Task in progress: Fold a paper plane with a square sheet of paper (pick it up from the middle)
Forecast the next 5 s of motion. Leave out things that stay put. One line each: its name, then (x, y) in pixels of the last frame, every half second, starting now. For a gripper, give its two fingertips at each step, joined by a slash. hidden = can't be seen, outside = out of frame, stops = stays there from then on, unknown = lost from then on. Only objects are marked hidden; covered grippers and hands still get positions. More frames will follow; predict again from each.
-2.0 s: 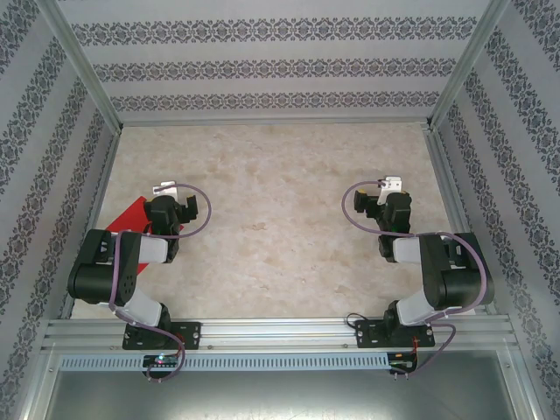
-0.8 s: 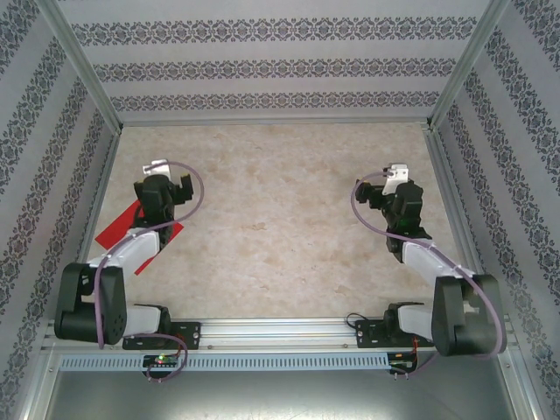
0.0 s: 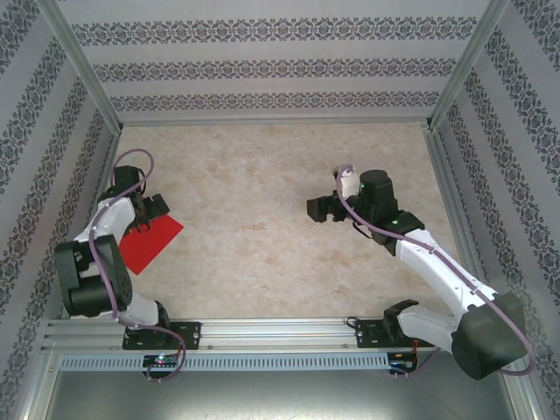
red paper sheet: (139, 233) (139, 233) (142, 232) (167, 225) (204, 217) (250, 213) (271, 214) stops
robot's left gripper: (132, 226)/(160, 211) (136, 232)/(162, 217) (140, 231)/(165, 218) (166, 224)/(192, 215) (201, 215)/(228, 210) (252, 210)/(279, 210) (268, 213)/(295, 215) (246, 198)/(276, 201) (212, 219)/(241, 218) (206, 222)/(232, 219) (206, 226)/(233, 223)
robot's right gripper: (309, 201)/(333, 193) (307, 205)/(332, 196) (307, 206)/(332, 198) (305, 207)/(331, 199) (306, 206)/(332, 199) (311, 210)/(336, 204) (313, 212)/(338, 206) (302, 225)/(327, 219) (282, 219)/(311, 216) (263, 214)/(292, 212) (261, 215)/(287, 214)

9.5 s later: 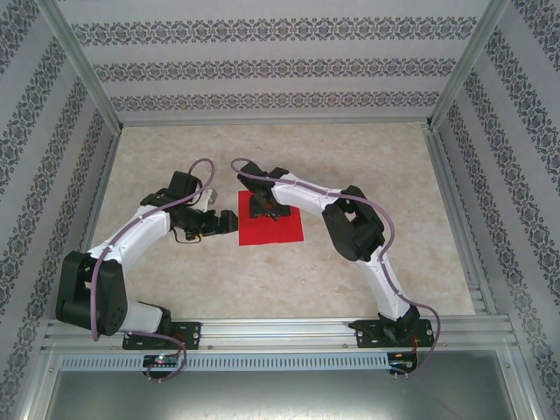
red paper sheet: (270, 215) (270, 214) (270, 212) (259, 216) (258, 232) (270, 232) (273, 233) (277, 236) (280, 237) (285, 237) (286, 237)
robot's left gripper: (210, 233)/(236, 228) (210, 233)/(236, 229) (210, 234)/(236, 229) (199, 215)/(224, 207) (219, 220)/(236, 211) (246, 230)/(257, 226) (260, 239)/(264, 238) (267, 241)/(270, 240) (269, 242)/(272, 241) (276, 239)/(279, 238) (281, 234)/(285, 234)
robot's right gripper: (261, 214)/(281, 212) (262, 213)/(277, 212) (267, 208)/(272, 208) (252, 199)/(257, 200) (261, 225)/(266, 227) (273, 227)/(277, 229) (278, 228)/(283, 231) (283, 232)/(293, 235) (288, 237)/(301, 240) (291, 236)/(304, 238) (299, 238)/(308, 239)

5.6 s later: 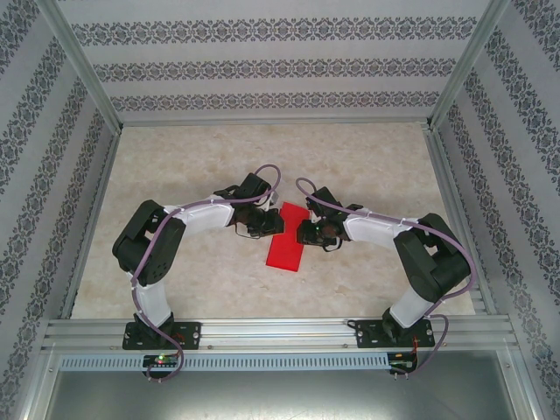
robot's left gripper: (280, 232)/(283, 232) (279, 239)/(282, 238) (279, 239)/(283, 238) (282, 237)/(285, 236) (284, 233)/(287, 233) (275, 228)/(279, 227) (269, 224)/(273, 224) (267, 224)/(271, 224) (268, 225)/(272, 225) (270, 229)/(273, 229) (272, 228)/(275, 228)
robot's right gripper: (301, 239)/(309, 240) (301, 233)/(311, 234) (295, 219)/(308, 221) (293, 222)/(307, 225) (297, 223)/(307, 225) stops

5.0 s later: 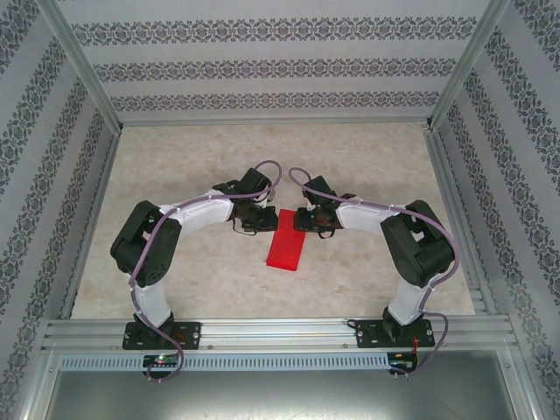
robot's right gripper: (299, 225)/(308, 225) (298, 225)/(308, 225) (298, 225)/(308, 225) (298, 225)/(308, 225) (297, 225)/(308, 225) (297, 225)/(310, 226) (298, 227)/(302, 228) (295, 234)/(297, 235) (297, 235)/(299, 235) (294, 240)/(296, 241) (298, 245)/(300, 246)

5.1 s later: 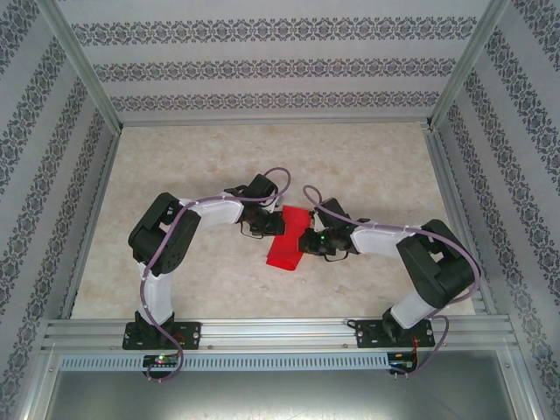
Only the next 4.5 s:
robot's right gripper: (300, 248)/(302, 248) (294, 239)/(296, 240) (288, 250)/(290, 250) (291, 260)/(293, 260) (295, 271)/(297, 271) (301, 270)/(303, 270) (295, 232)/(297, 232) (300, 231)/(302, 232) (312, 229)/(313, 230) (298, 218)/(300, 218)

